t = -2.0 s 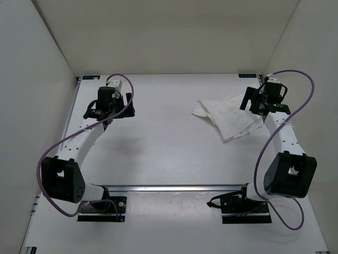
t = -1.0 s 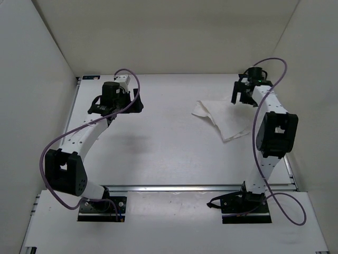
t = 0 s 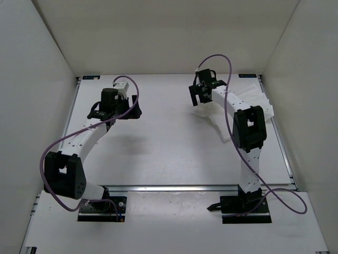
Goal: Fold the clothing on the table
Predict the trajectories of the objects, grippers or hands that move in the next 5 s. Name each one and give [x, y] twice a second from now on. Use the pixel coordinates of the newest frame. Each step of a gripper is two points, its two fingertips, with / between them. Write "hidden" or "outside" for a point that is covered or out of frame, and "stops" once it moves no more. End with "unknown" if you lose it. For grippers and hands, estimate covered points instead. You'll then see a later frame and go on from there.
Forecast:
white pleated skirt: [237, 112] [237, 112] [227, 107] [170, 79] [188, 142] [188, 143] [191, 147] [190, 151] [189, 152] [189, 152] [188, 133]
robot's left gripper: [125, 112]/[142, 112] [126, 114]/[142, 115] [123, 114]/[140, 114] [113, 111]/[131, 108] [113, 113]/[130, 110] [151, 118]/[163, 124] [181, 133]/[190, 146] [199, 143]/[205, 159] [205, 146]/[209, 163] [207, 152]/[207, 152] [158, 100]/[158, 100]
robot's right gripper: [197, 103]/[213, 99] [209, 108]/[220, 105] [207, 103]/[207, 103] [189, 59]/[189, 59] [209, 135]/[209, 135] [199, 115]/[199, 115] [207, 128]/[207, 128] [212, 135]/[212, 135] [213, 135]/[213, 135] [214, 136]/[214, 136] [221, 118]/[221, 118]

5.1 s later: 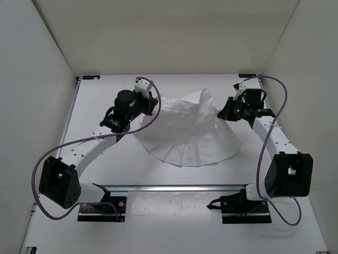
white pleated skirt: [187, 129] [189, 150] [188, 151] [187, 152] [186, 152] [183, 146] [174, 74] [170, 128] [166, 149] [161, 152] [156, 152]
robot's left gripper: [158, 100]/[158, 100] [157, 125]/[157, 126] [157, 132]/[158, 132] [155, 131]/[155, 131] [154, 130]/[154, 130] [152, 124]/[152, 124] [147, 56]/[147, 56] [145, 121]/[145, 121] [138, 135]/[139, 135] [131, 148]/[132, 148] [124, 151]/[127, 150]
robot's right gripper: [218, 115]/[218, 115] [215, 146]/[217, 147] [206, 121]/[218, 121] [193, 122]/[202, 123] [190, 125]/[193, 125] [193, 124]/[193, 124] [214, 42]/[214, 42] [205, 131]/[205, 131] [199, 126]/[199, 126] [187, 127]/[187, 127] [182, 120]/[189, 119]

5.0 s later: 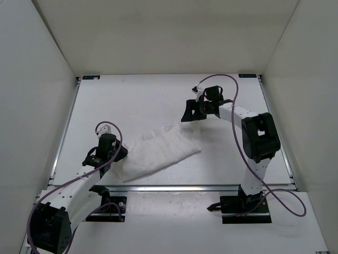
white pleated skirt: [156, 152] [155, 152] [155, 152] [155, 152] [158, 145] [164, 136] [168, 131] [169, 129] [170, 127] [168, 121] [158, 126]
robot's left gripper: [124, 151]/[127, 150] [120, 136]/[129, 132] [148, 147]/[148, 147] [140, 161]/[140, 161] [140, 155]/[140, 155] [151, 138]/[151, 138] [151, 135]/[151, 135] [151, 135]/[151, 135] [153, 135]/[153, 135] [167, 131]/[167, 131] [148, 138]/[148, 138]
robot's right gripper: [182, 120]/[189, 119] [188, 116]/[199, 113] [183, 130]/[183, 130] [176, 145]/[176, 145] [185, 140]/[185, 140] [195, 120]/[200, 121] [199, 124]/[209, 126] [196, 130]/[207, 130] [200, 125]/[200, 125] [180, 106]/[180, 106] [178, 108]/[178, 108]

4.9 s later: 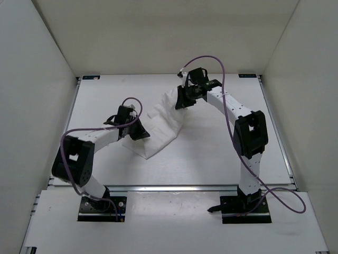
white pleated skirt: [158, 125] [158, 129] [174, 121] [174, 124] [171, 125] [169, 125] [168, 126] [167, 127] [168, 128] [171, 126] [171, 127]
robot's left gripper: [150, 135]/[150, 135] [142, 148]/[142, 148] [162, 135]/[162, 135] [169, 131]/[169, 131] [166, 132]/[166, 132] [148, 121]/[150, 119] [165, 129]/[166, 129] [153, 131]/[154, 131] [149, 127]/[150, 127] [162, 137]/[162, 136] [154, 129]/[163, 125]
robot's right gripper: [176, 108]/[176, 108] [181, 112]/[181, 112] [185, 110]/[185, 110] [170, 123]/[171, 123] [164, 116]/[173, 113] [181, 112]/[181, 112] [168, 117]/[168, 117] [158, 119]/[158, 119] [163, 121]/[163, 121] [186, 128]/[186, 128] [185, 109]/[192, 108]

